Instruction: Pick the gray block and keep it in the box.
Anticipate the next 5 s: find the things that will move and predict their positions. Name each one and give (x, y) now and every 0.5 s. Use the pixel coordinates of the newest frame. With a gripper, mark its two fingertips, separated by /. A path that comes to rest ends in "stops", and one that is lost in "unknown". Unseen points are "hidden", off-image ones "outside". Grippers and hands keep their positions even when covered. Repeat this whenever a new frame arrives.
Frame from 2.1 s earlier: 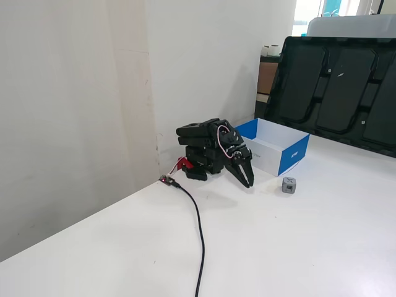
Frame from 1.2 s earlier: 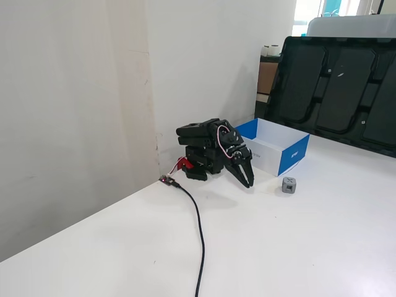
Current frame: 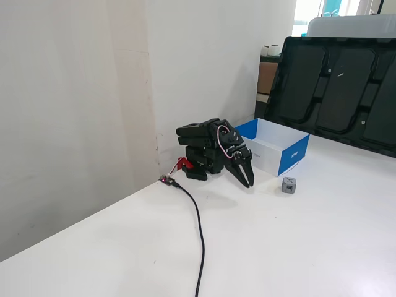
gripper: (251, 187)/(251, 187) (251, 187)/(251, 187) (257, 181)/(257, 181) (262, 172)/(262, 172) (265, 170)/(265, 170) (273, 169)/(277, 168) (275, 173)/(290, 171) (280, 179)/(297, 178) (280, 182)/(297, 181) (280, 186)/(295, 185) (283, 186)/(293, 186)

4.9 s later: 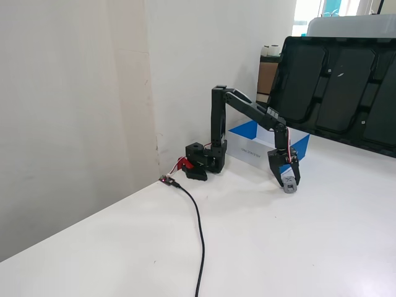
gray block: (290, 185) (294, 178) (301, 143) (283, 120) (274, 115) (272, 126) (268, 141) (266, 148) stops
gripper: (283, 186)/(293, 186) (287, 180)/(297, 179) (295, 147)/(304, 144) (277, 121)/(284, 116) (268, 120)/(274, 115) (266, 127)/(272, 122) (268, 131)/(276, 125) (272, 133)/(273, 132) (277, 117)/(279, 116) (282, 121)/(282, 121) (272, 139)/(272, 139)

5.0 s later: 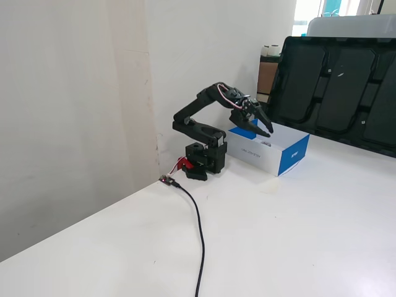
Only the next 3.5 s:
gripper: (272, 139)/(272, 139) (267, 163)/(267, 163) (259, 179)/(259, 179) (255, 186)/(255, 186) stops

